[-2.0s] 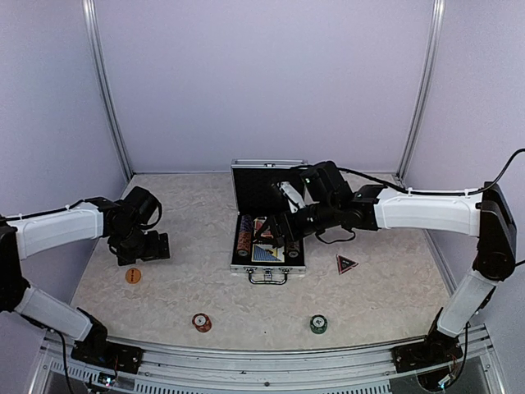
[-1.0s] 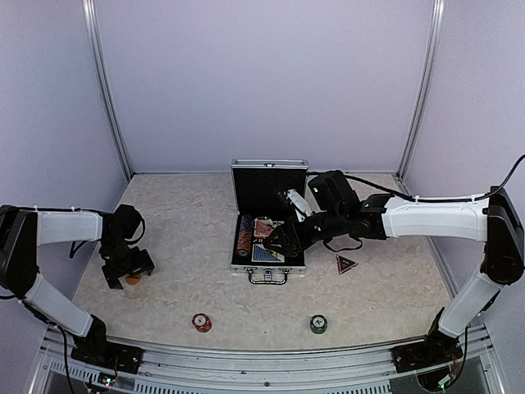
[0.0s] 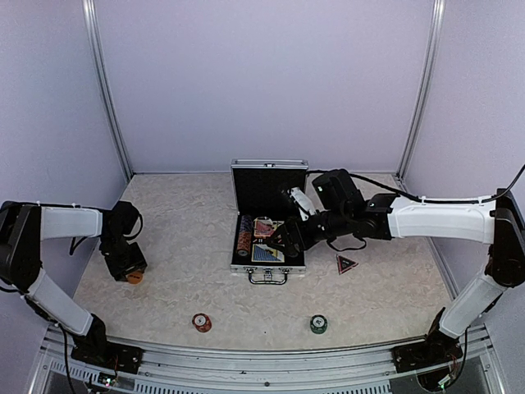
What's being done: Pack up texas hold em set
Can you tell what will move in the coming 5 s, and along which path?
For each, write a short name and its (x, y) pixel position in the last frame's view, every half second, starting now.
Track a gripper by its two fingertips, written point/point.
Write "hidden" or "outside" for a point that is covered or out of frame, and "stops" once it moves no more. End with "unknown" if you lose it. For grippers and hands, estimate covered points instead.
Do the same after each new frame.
orange blind button: (135, 276) (138, 276) (153, 267) (175, 256) (200, 262) stops
robot's left gripper: (127, 279)/(142, 271) (131, 279)/(145, 271) (145, 270)/(160, 262) (167, 254)/(182, 244) (184, 239)/(199, 227) (182, 263)/(205, 253) (186, 261)/(211, 255) (186, 262)/(209, 260) (189, 263)/(208, 262) stops
robot's right gripper: (267, 244)/(287, 233) (266, 243)/(285, 232) (261, 245)/(280, 236) (245, 236)/(261, 234) (224, 247)/(240, 245) (235, 242)/(253, 238) (242, 240)/(260, 236) (250, 226)/(269, 220) (254, 226)/(274, 220) (256, 226)/(276, 220) (256, 232)/(276, 227)

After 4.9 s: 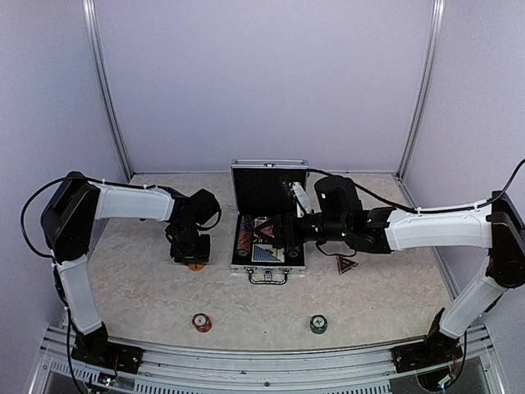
orange blind button: (196, 264) (203, 261) (216, 255) hidden (211, 251) (173, 243) (181, 250) (180, 253) (182, 253) (185, 255) (180, 256)
robot's left gripper: (189, 264)/(204, 263) (195, 256)/(210, 257) (209, 252)/(225, 254) (228, 246)/(244, 251) (240, 245)/(255, 251) (228, 242)/(249, 248) (158, 230)/(191, 228) (161, 250)/(192, 250) (170, 252)/(196, 253) (181, 252)/(193, 252) (174, 255)/(191, 255)
robot's right gripper: (256, 230)/(276, 225) (259, 228)/(277, 228) (264, 226)/(278, 233) (263, 231)/(274, 242) (263, 233)/(272, 244) (262, 233)/(271, 242) (264, 233)/(275, 240) stops

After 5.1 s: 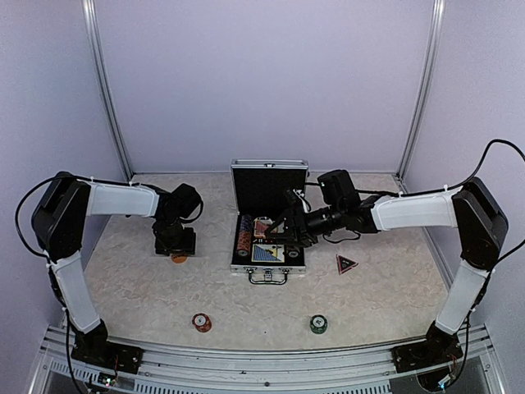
orange blind button: (179, 257) (179, 257) (179, 257) (179, 257) (180, 257) (182, 256) (192, 252) (204, 245) hidden hidden hidden
robot's left gripper: (170, 254)/(190, 254) (165, 254)/(192, 254) (167, 258)/(191, 258) (171, 260)/(190, 259) (173, 259)/(188, 258) (175, 258)/(191, 258) (183, 252)/(199, 252) (199, 245)/(216, 246) (213, 247)/(230, 249) (229, 245)/(246, 247) (237, 248)/(254, 252)
robot's right gripper: (266, 234)/(276, 241) (265, 232)/(276, 239) (265, 233)/(275, 239) (264, 233)/(275, 240) (264, 233)/(275, 240) (263, 233)/(274, 240) (260, 228)/(271, 235) (253, 226)/(263, 234) (252, 228)/(262, 236) (256, 228)/(265, 238) (254, 231)/(262, 242)

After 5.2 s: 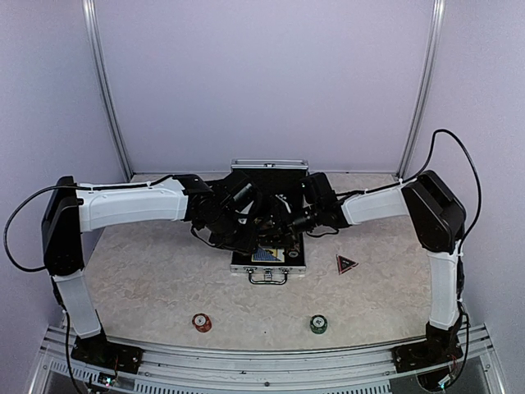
orange blind button: hidden hidden hidden hidden (251, 253) (262, 231) (306, 193) (338, 165) hidden hidden (310, 176)
robot's left gripper: (239, 248)/(257, 251) (241, 249)/(258, 252) (244, 247)/(261, 250) (244, 248)/(261, 251) (241, 249)/(263, 253) (222, 228)/(256, 231) (206, 211)/(238, 210) (201, 214)/(233, 211) (197, 213)/(229, 209) (193, 212)/(225, 208) (191, 215)/(224, 212)
robot's right gripper: (254, 232)/(262, 243) (254, 232)/(260, 243) (253, 237)/(259, 248) (252, 242)/(254, 246) (253, 248)/(253, 248) (262, 231)/(262, 231) (306, 198)/(306, 198) (336, 156)/(337, 155) (328, 153)/(329, 152) (313, 160)/(313, 160) (316, 172)/(316, 172)

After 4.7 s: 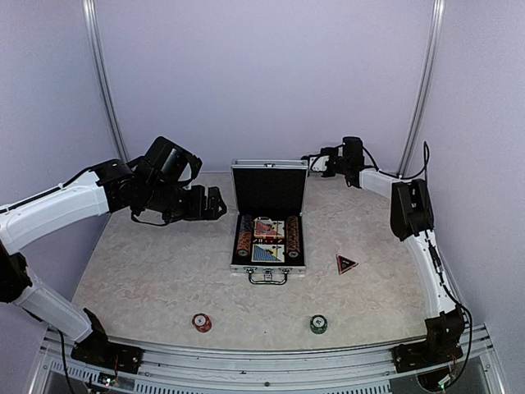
orange blind button: hidden (310, 176) (310, 176) (311, 175) hidden hidden (316, 145) (353, 140) (344, 166) (325, 187) (309, 197)
robot's left gripper: (192, 213)/(225, 210) (191, 218)/(225, 215) (190, 219)/(223, 215) (188, 220)/(222, 216) (185, 227)/(218, 224) (181, 225)/(213, 221) (182, 220)/(214, 214) (211, 173)/(239, 170) (270, 172)/(287, 180) (294, 186)/(302, 197) (305, 194)/(307, 199)
robot's right gripper: (312, 158)/(312, 158) (316, 176)/(316, 176) (313, 177)/(313, 177) (310, 177)/(310, 177) (310, 183)/(310, 182) (310, 182)/(310, 182) (317, 146)/(317, 145) (356, 139)/(356, 139) (356, 162)/(356, 161) (326, 187)/(326, 187) (311, 195)/(311, 195)

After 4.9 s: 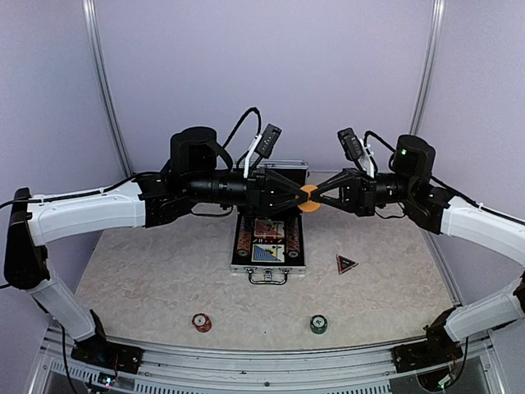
orange blind button: (309, 198) (308, 195) (305, 192) (307, 188) (320, 159) hidden hidden hidden hidden (308, 180) hidden
robot's left gripper: (304, 192)/(307, 197) (307, 198)/(307, 199) (304, 196)/(304, 196) (303, 197)/(304, 198) (260, 184)/(273, 196) (215, 181)/(233, 187) (199, 194)/(222, 196) (196, 200)/(221, 200) (187, 202)/(214, 200) (180, 206)/(206, 202) (174, 211)/(199, 205)
robot's right gripper: (312, 195)/(312, 195) (311, 197)/(306, 190) (312, 200)/(308, 193) (311, 195)/(311, 195) (333, 135)/(333, 135) (319, 137)/(319, 137) (314, 162)/(314, 162) (314, 168)/(314, 167) (313, 173)/(313, 173) (313, 180)/(313, 180) (314, 180)/(314, 180)

